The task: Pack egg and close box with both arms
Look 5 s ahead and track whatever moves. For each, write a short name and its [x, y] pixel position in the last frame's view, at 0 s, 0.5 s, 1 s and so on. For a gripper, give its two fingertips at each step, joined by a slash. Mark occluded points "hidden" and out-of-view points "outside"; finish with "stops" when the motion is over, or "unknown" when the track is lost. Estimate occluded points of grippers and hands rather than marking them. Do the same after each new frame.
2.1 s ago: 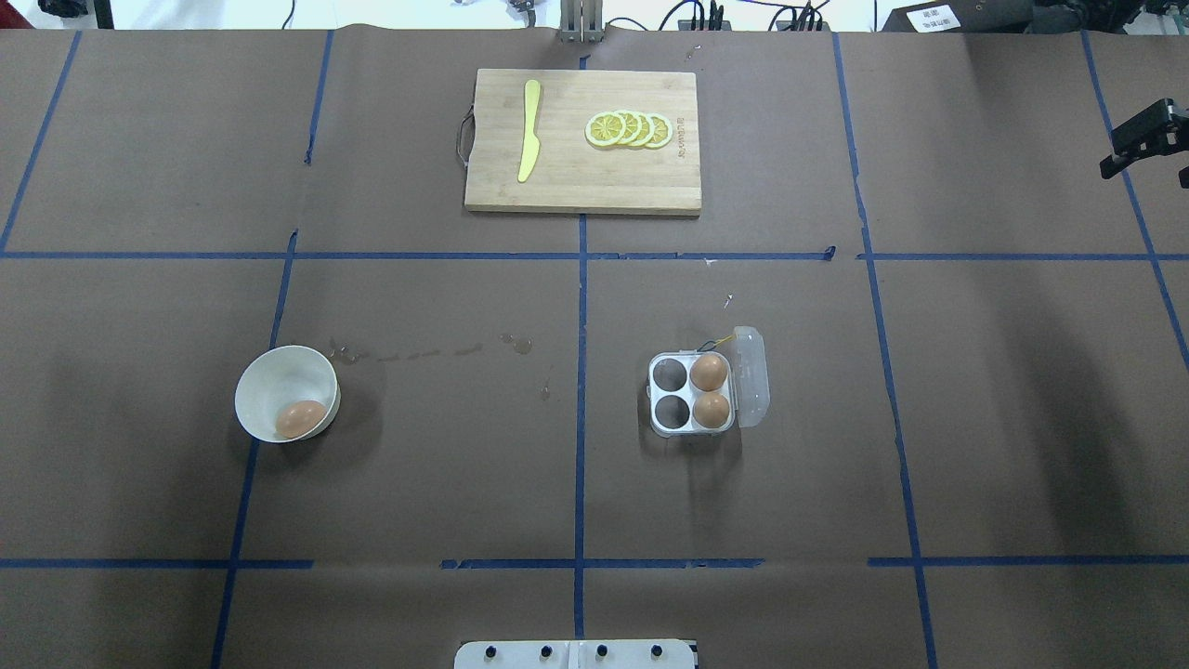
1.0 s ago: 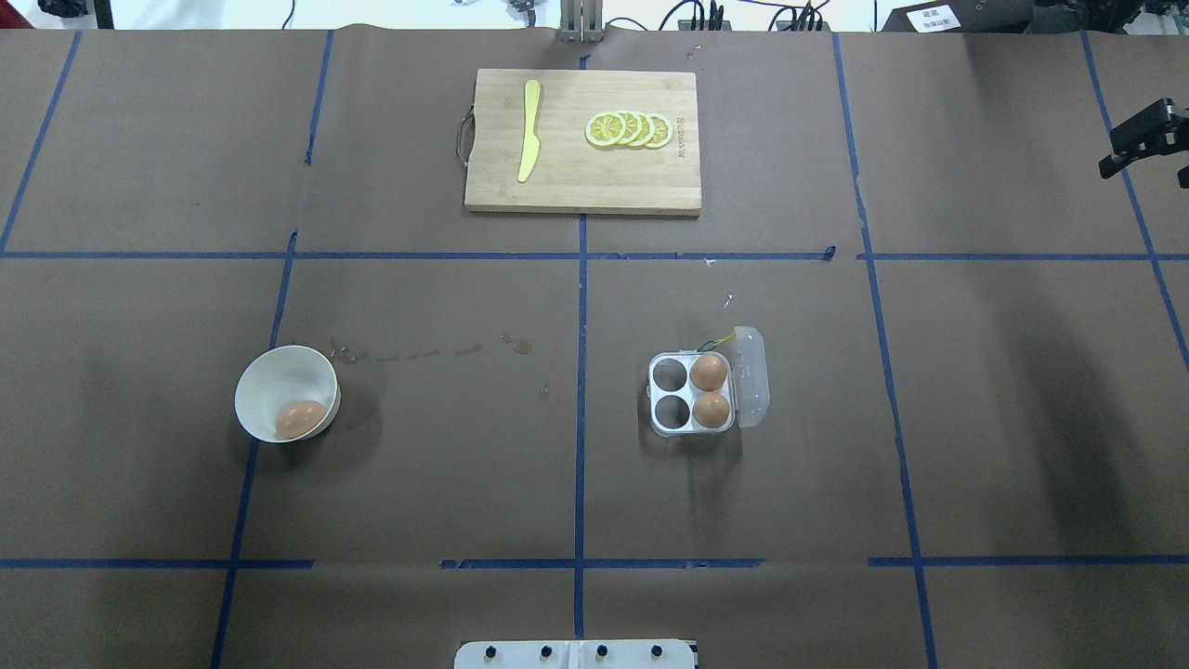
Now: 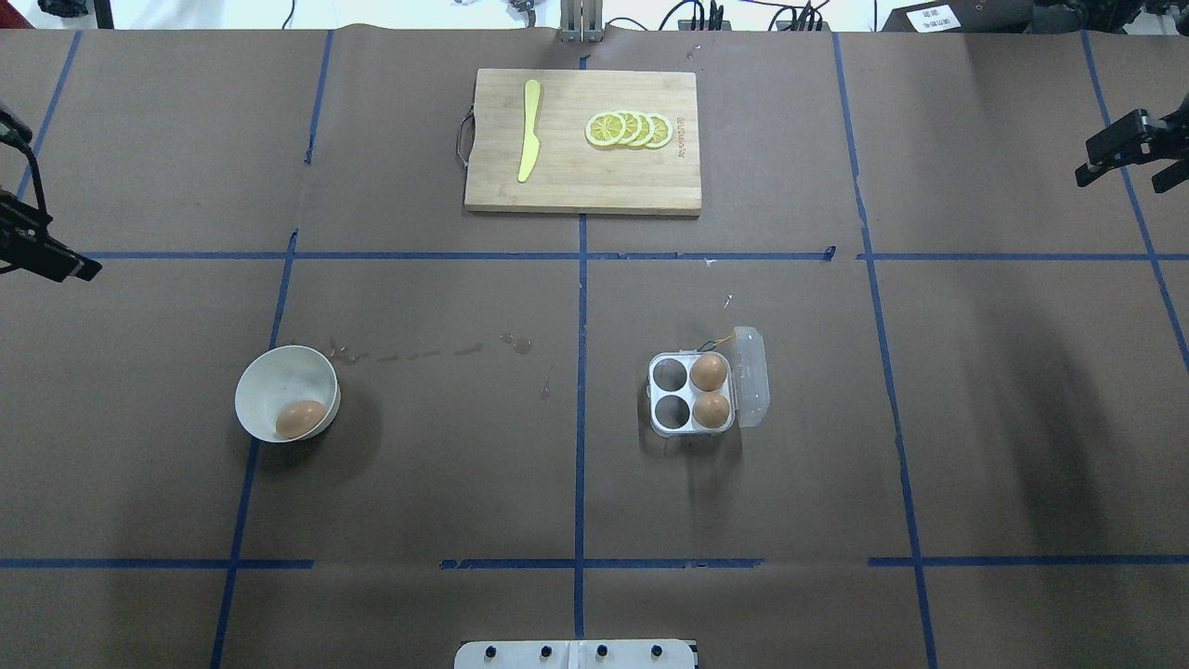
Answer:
robot's left gripper: [45, 225]/[91, 272] [179, 283]/[213, 332] [258, 331]/[287, 374] [269, 351]/[294, 390] [274, 364]/[298, 400] [280, 378]/[302, 413] [284, 388]/[305, 422] [284, 390]/[304, 422] [285, 391]/[305, 423] [285, 395]/[305, 428] [285, 401]/[301, 427]

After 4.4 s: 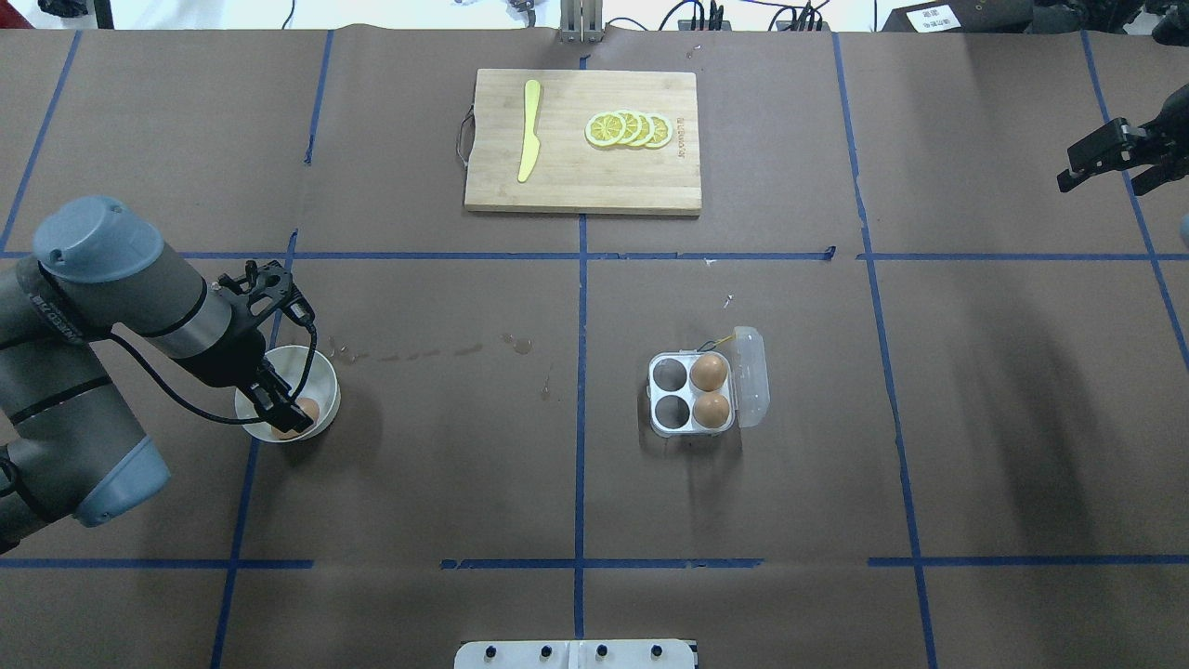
brown egg: [297, 416] [295, 408] [292, 400] [304, 380] [367, 318] [438, 281] [529, 302] [603, 318] [649, 328] [671, 338] hidden
robot's left gripper: [285, 395]/[305, 427] [285, 399]/[302, 428] [284, 401]/[300, 425] [286, 374]/[302, 398] [344, 300]/[362, 327] [441, 268]/[459, 299] [537, 293]/[554, 325] [599, 308]/[624, 337] [652, 308]/[677, 337] [668, 344]/[691, 374] [672, 360]/[695, 389]

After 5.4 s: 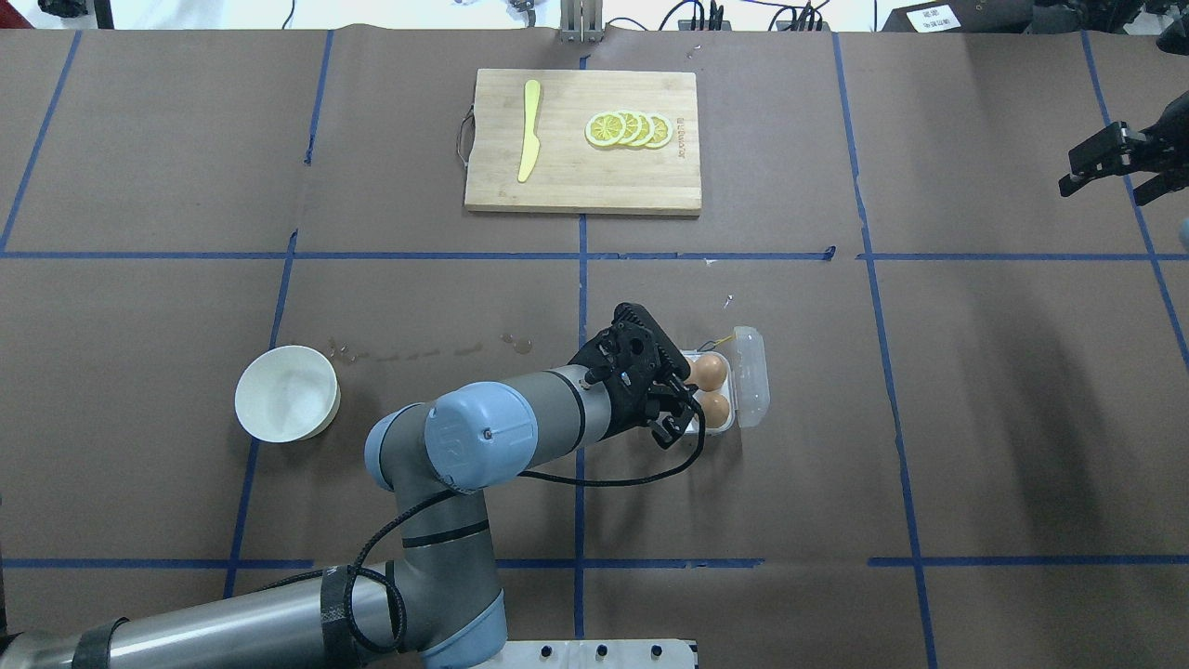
robot's left gripper: [672, 362]/[695, 391] [674, 374]/[697, 403] [662, 365]/[707, 422] [660, 354]/[708, 413] [601, 252]/[656, 311] [443, 149]/[504, 200] [242, 143]/[308, 177] [66, 150]/[141, 168] [16, 159]/[92, 171] outside/[74, 183] outside/[65, 187]
robot's right gripper: [1065, 191]/[1136, 198] [1066, 191]/[1136, 199] [1066, 191]/[1136, 200] [1060, 190]/[1130, 199] [995, 206]/[1061, 213] [914, 230]/[977, 240] [837, 271]/[903, 283] [823, 319]/[860, 324] [818, 376]/[818, 376] [742, 387]/[742, 387] [715, 378]/[715, 378]

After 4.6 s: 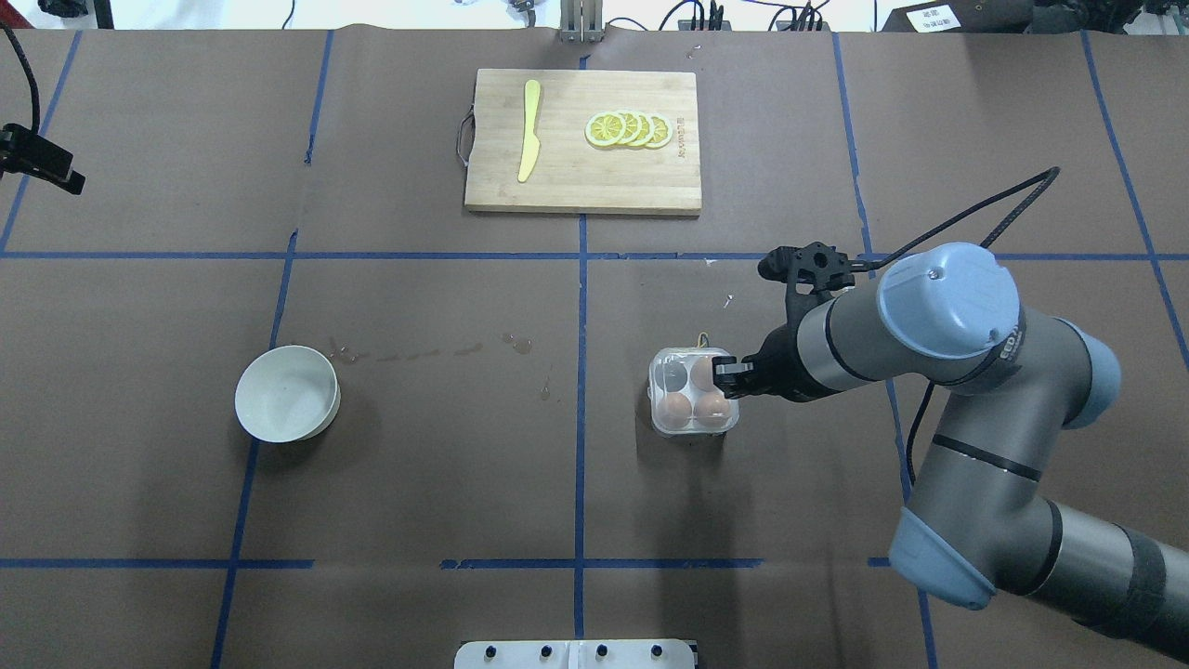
robot's left gripper: outside/[73, 184] outside/[63, 187] outside/[20, 193] outside outside outside outside stops
robot's right gripper: [732, 390]/[732, 390] [719, 371]/[719, 371] [817, 288]/[818, 288] [937, 241]/[995, 244] [1110, 209]/outside outside outside stops

